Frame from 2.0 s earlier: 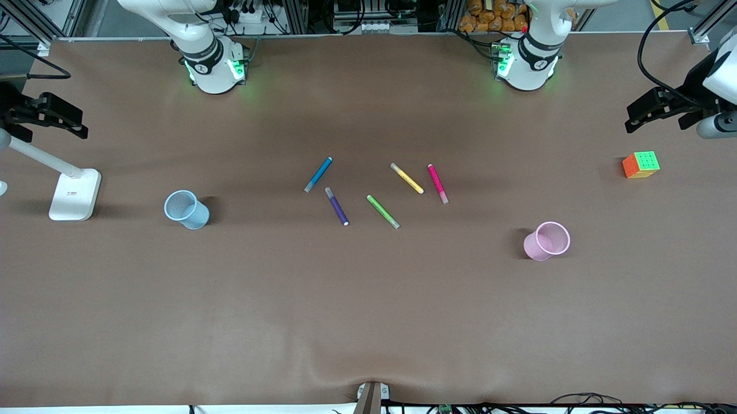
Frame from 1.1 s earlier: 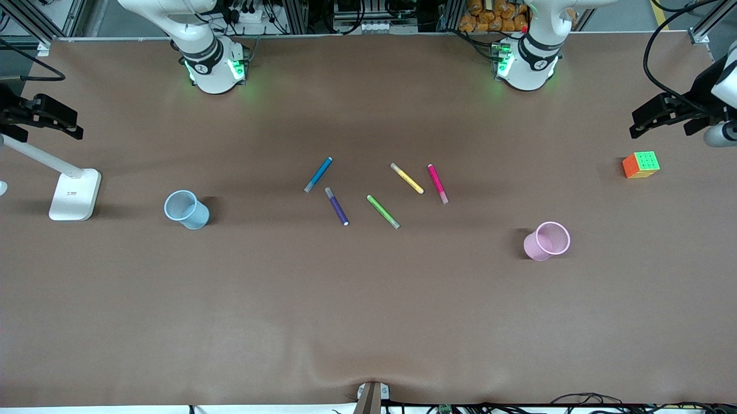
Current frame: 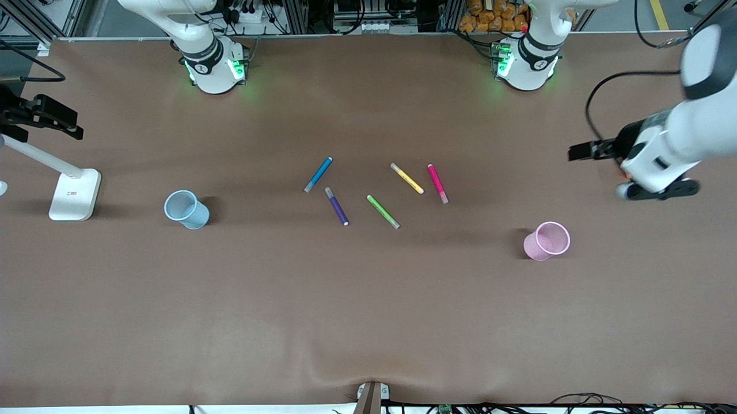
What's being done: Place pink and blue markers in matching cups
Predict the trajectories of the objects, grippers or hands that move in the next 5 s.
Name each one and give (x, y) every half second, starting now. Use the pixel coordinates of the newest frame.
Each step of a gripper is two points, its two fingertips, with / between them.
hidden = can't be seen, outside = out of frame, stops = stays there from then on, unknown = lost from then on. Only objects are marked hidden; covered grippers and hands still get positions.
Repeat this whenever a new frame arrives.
pink marker: (438, 184) (438, 184) (438, 184) (438, 184) (438, 184) (438, 184) (438, 184) (438, 184) (442, 188) (467, 188) (503, 194)
robot's left gripper: (572, 158)/(613, 155) (517, 179)/(552, 172) (484, 183)/(516, 175) (456, 194)/(484, 185) (439, 199)/(462, 189) (435, 200)/(456, 191) (435, 199)/(453, 191) (438, 197)/(448, 193) (446, 201)/(451, 199) (473, 201)/(478, 198) (508, 208)/(513, 205)
robot's right gripper: (29, 137)/(80, 135) (29, 137)/(80, 135) (29, 137)/(81, 135) (28, 137)/(79, 135) (28, 137)/(79, 135) (27, 138)/(78, 136) (28, 139)/(79, 137) (23, 139)/(74, 138) (66, 187)/(110, 186) (99, 196)/(139, 192) (182, 176)/(221, 180)

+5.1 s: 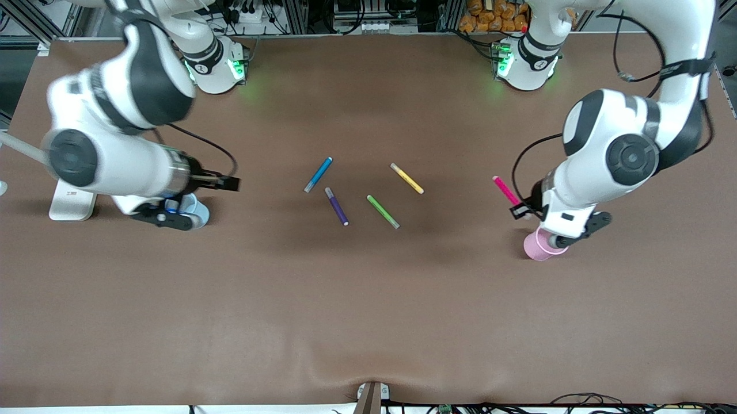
pink marker: (511, 195) (552, 210) (580, 214) (596, 218) hidden hidden hidden hidden (565, 239) (561, 241) (560, 241)
blue marker: (318, 175) (318, 175) (318, 175) (318, 175) (316, 175) (312, 174) (308, 174) (244, 169) (200, 191) (185, 212) (180, 216)
robot's left gripper: (520, 212)/(525, 209) (562, 225)/(568, 221) (595, 229)/(601, 225) (609, 230)/(615, 226) (601, 232)/(606, 226) (604, 237)/(609, 231) (600, 236)/(605, 230) (589, 238)/(592, 232) (582, 244)/(585, 239) (576, 246)/(579, 240) (573, 244)/(576, 238)
robot's right gripper: (199, 176)/(236, 183) (254, 175)/(283, 190) (281, 174)/(304, 191) (297, 171)/(316, 185) (300, 180)/(314, 190) (308, 185)/(312, 188) (295, 184)/(299, 187) (235, 187)/(240, 188) (196, 208)/(203, 208) (179, 230)/(186, 228) (171, 232)/(177, 230)

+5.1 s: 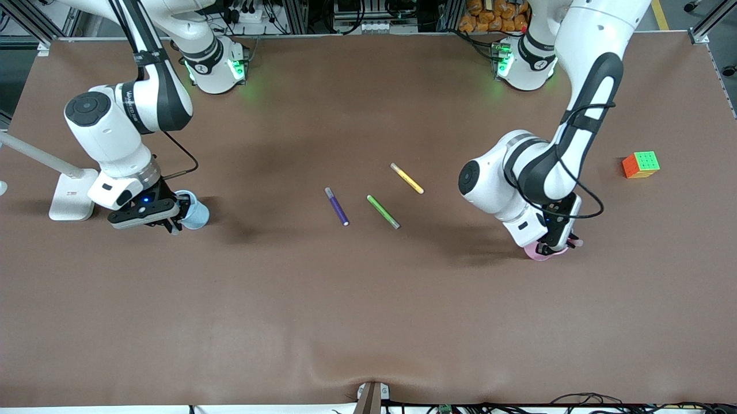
pink marker: (560, 241) (560, 241) hidden hidden hidden hidden hidden (544, 244) stops
robot's left gripper: (573, 244)/(576, 239) (573, 244)/(575, 238) (571, 250)/(579, 226) (570, 258)/(582, 225) (582, 263)/(596, 228) (587, 262)/(604, 226) (592, 260)/(613, 224) (599, 254)/(625, 219) (610, 243)/(642, 210) (635, 224)/(676, 199) (626, 204)/(673, 190)
robot's right gripper: (171, 231)/(178, 229) (167, 230)/(173, 229) (171, 229)/(177, 227) (164, 229)/(184, 224) (143, 224)/(178, 221) (104, 215)/(141, 214) (69, 207)/(110, 206) (38, 191)/(88, 189) (27, 171)/(76, 170) (38, 142)/(88, 140) (18, 143)/(69, 138)

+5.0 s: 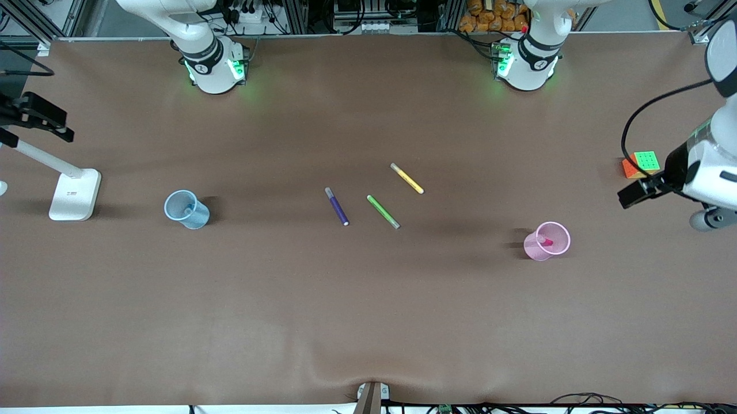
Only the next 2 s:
robot's left gripper: (626, 206)/(672, 191) (622, 174)/(672, 167) (615, 149)/(665, 142) (629, 140)/(680, 131) (629, 136)/(680, 127)

